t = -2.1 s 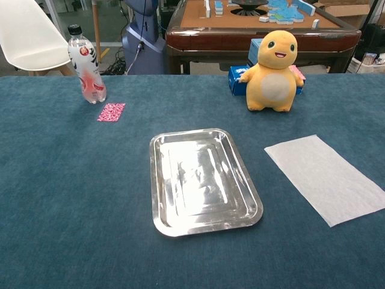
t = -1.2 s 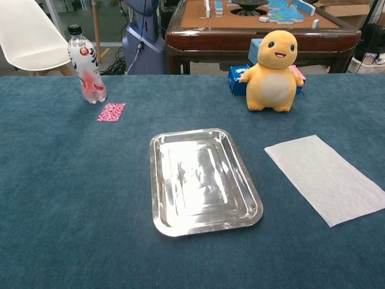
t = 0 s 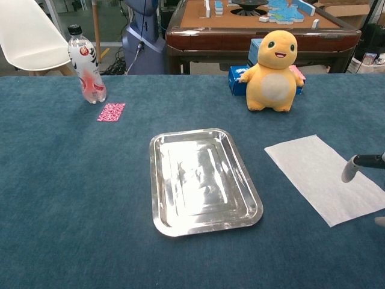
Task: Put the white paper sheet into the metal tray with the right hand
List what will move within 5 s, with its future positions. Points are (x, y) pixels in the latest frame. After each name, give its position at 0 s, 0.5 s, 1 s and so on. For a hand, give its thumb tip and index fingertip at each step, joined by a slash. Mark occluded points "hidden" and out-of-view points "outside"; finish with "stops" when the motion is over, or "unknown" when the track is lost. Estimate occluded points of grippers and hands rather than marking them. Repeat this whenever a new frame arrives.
white paper sheet: (327, 179) (327, 179) (327, 179) (327, 179) (327, 178) (323, 171) (322, 170) (321, 168) (320, 165) (320, 158) (320, 146)
silver robot hand: (376, 221)/(345, 179) (362, 221)/(334, 181) (352, 224)/(325, 185) (347, 226)/(320, 187) (343, 224)/(316, 183) (334, 208)/(315, 180) (332, 202)/(318, 184) (330, 198)/(326, 190) (326, 183)/(329, 178) (316, 157)/(321, 152) (299, 129)/(305, 125)

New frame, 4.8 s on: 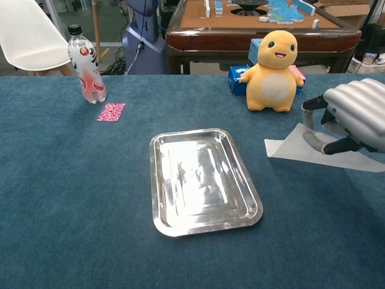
white paper sheet: (322, 151) (315, 136) (308, 117) (279, 108) (230, 109) (200, 117) (186, 133) (185, 148) (194, 160) (208, 165) (209, 168)
silver robot hand: (304, 135)/(310, 131) (289, 117)/(295, 113) (278, 90)/(285, 87) (249, 80)/(256, 77) (197, 87)/(206, 85) (161, 99)/(171, 97) (146, 120)/(158, 118) (145, 143)/(159, 140) (153, 164)/(168, 160) (168, 174)/(184, 170) (169, 177)/(185, 172)

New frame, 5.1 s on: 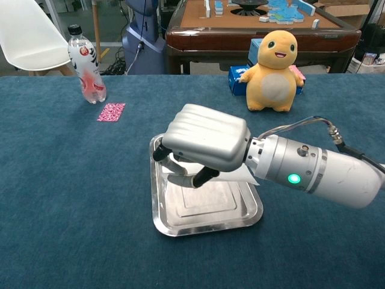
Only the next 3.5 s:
white paper sheet: (208, 169) (205, 172) (201, 171) (200, 175) (202, 182) stops
silver robot hand: (168, 177)/(185, 173) (164, 185)/(181, 179) (176, 190)/(142, 163) (183, 190)/(130, 147) (204, 178)/(157, 133) (230, 159)/(196, 123) outside outside

